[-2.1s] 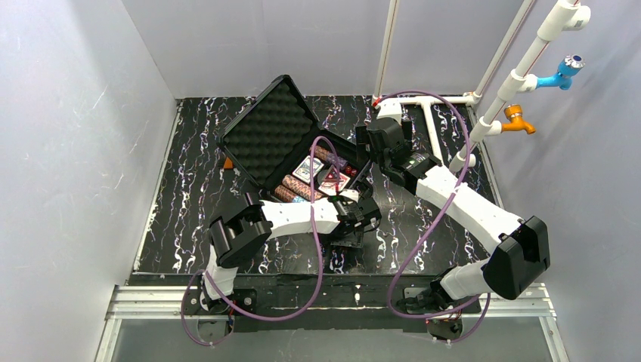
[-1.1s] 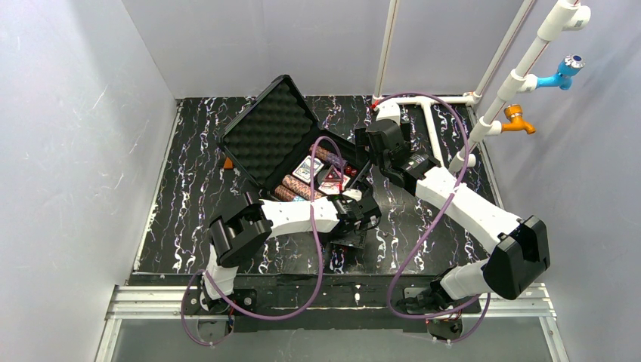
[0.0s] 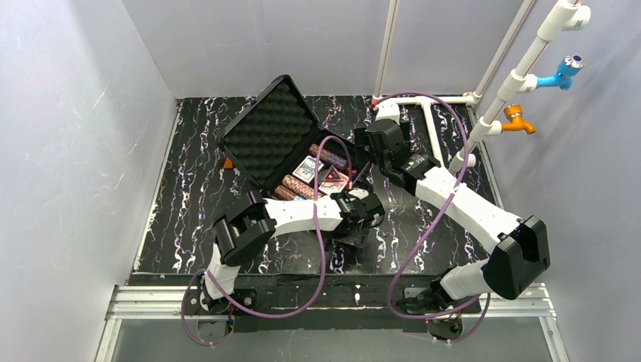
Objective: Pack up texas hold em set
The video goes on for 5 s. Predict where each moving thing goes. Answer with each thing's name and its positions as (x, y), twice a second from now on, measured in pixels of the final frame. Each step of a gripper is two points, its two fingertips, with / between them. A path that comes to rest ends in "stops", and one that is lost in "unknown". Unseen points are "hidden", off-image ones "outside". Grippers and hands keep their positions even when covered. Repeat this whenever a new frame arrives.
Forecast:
robot's left gripper: (334, 236)/(355, 244) (337, 237)/(354, 243) (338, 237)/(354, 244) (342, 232)/(358, 239) (332, 214)/(348, 222) (299, 182)/(317, 186) (299, 167)/(316, 171) (300, 162)/(316, 165) stops

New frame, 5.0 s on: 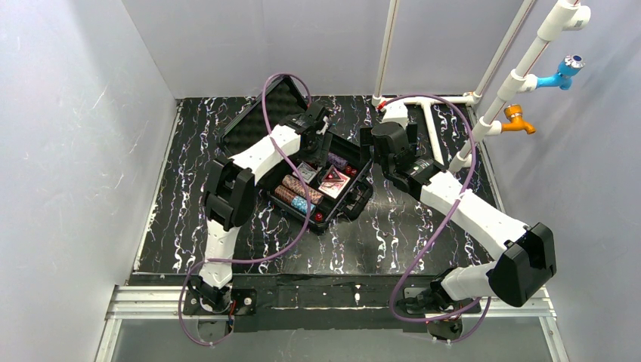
robot's left gripper: (303, 159)/(318, 163) (299, 161)/(320, 167) (296, 154)/(321, 161) (274, 139)/(303, 147) (231, 141)/(264, 147) (197, 145)/(229, 141) (190, 136)/(212, 125) (198, 131)/(213, 119) (210, 139)/(220, 130) (218, 139)/(225, 132) (225, 136)/(232, 129)
robot's right gripper: (369, 144)/(401, 143) (368, 145)/(400, 144) (367, 147)/(398, 146) (363, 148)/(394, 146) (356, 140)/(387, 139) (355, 142)/(386, 141) (357, 151)/(387, 151) (359, 170)/(388, 168) (362, 180)/(392, 179) (359, 183)/(387, 181) (320, 158)/(339, 155)

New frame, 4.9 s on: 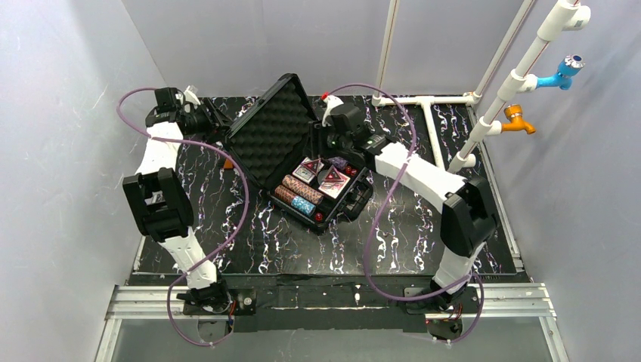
black poker case: (298, 156) (301, 156) (304, 157) (309, 159) (314, 162) (318, 167) (319, 170) (321, 172) stops
robot's left gripper: (229, 133)/(236, 127) (239, 134)/(247, 128) (252, 137)/(260, 133) (260, 140)/(268, 136) (269, 141)/(278, 139) (278, 146)/(287, 144) (286, 154)/(295, 153) (291, 158)/(300, 157) (295, 165)/(305, 164) (302, 172)/(311, 172) (319, 181)/(323, 183)
robot's right gripper: (302, 151)/(316, 149) (273, 141)/(280, 139) (266, 137)/(272, 136) (277, 145)/(284, 143) (293, 152)/(300, 151) (307, 169)/(315, 168) (320, 187)/(328, 186) (328, 196)/(336, 195) (336, 198)/(349, 195) (352, 187)/(371, 184) (367, 194)/(380, 194)

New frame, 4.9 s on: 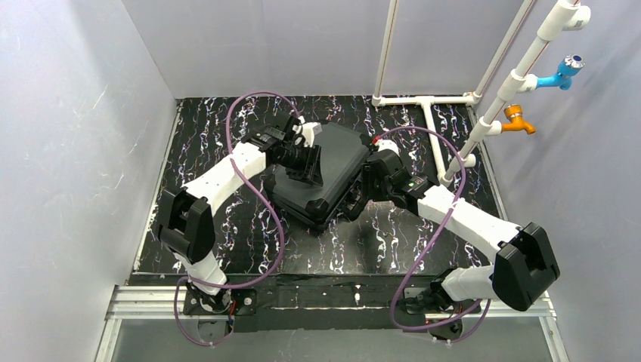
robot's left gripper: (314, 180)/(321, 182) (323, 180)/(326, 181) (329, 182)/(330, 182) (331, 189)/(331, 189) stops
robot's right gripper: (362, 191)/(378, 190) (370, 199)/(382, 200) (368, 200)/(378, 201) (369, 204)/(377, 205) (368, 205)/(372, 205) (366, 205)/(370, 205) (363, 198)/(366, 198) (358, 194)/(362, 195) (355, 190)/(358, 191) stops

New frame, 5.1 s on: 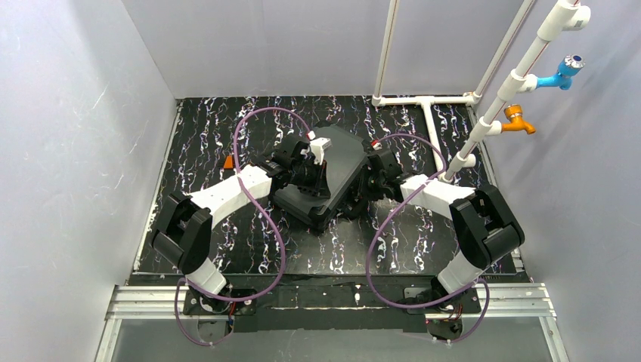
black poker case: (322, 177) (322, 177) (322, 177) (322, 177) (322, 177) (322, 177) (322, 177) (322, 177) (319, 175) (312, 171) (310, 170)
robot's left gripper: (329, 194)/(329, 194) (328, 195)/(328, 195) (327, 196)/(327, 196) (327, 196)/(327, 196) (327, 196)/(327, 196) (327, 196)/(327, 196) (327, 196)/(327, 196) (327, 196)/(327, 196) (327, 196)/(327, 196) (323, 193)/(323, 193) (314, 194)/(319, 196)
robot's right gripper: (352, 194)/(357, 195) (352, 195)/(355, 196) (356, 191)/(357, 191) (357, 192)/(357, 192) (357, 197)/(357, 197) (356, 197)/(356, 197) (355, 197)/(355, 197) (354, 198)/(354, 198) (353, 197)/(353, 197) (345, 184)/(345, 184) (349, 184)/(349, 184)

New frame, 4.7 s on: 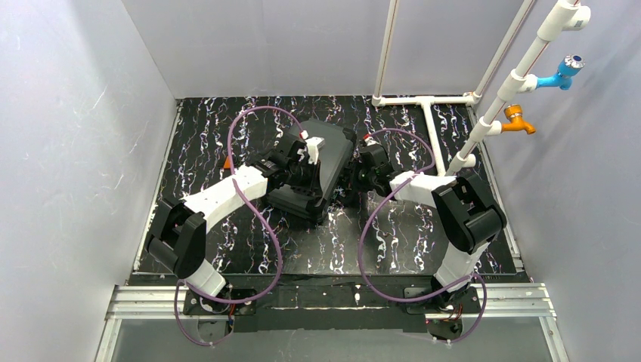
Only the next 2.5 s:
robot's left gripper: (322, 193)/(322, 193) (312, 190)/(319, 193) (297, 174)/(314, 182) (255, 153)/(286, 165) (221, 156)/(256, 164) (207, 164)/(242, 169)
robot's right gripper: (346, 184)/(346, 184) (353, 185)/(353, 185) (355, 169)/(360, 169) (347, 148)/(374, 145) (354, 137)/(382, 134) (365, 130)/(395, 127)

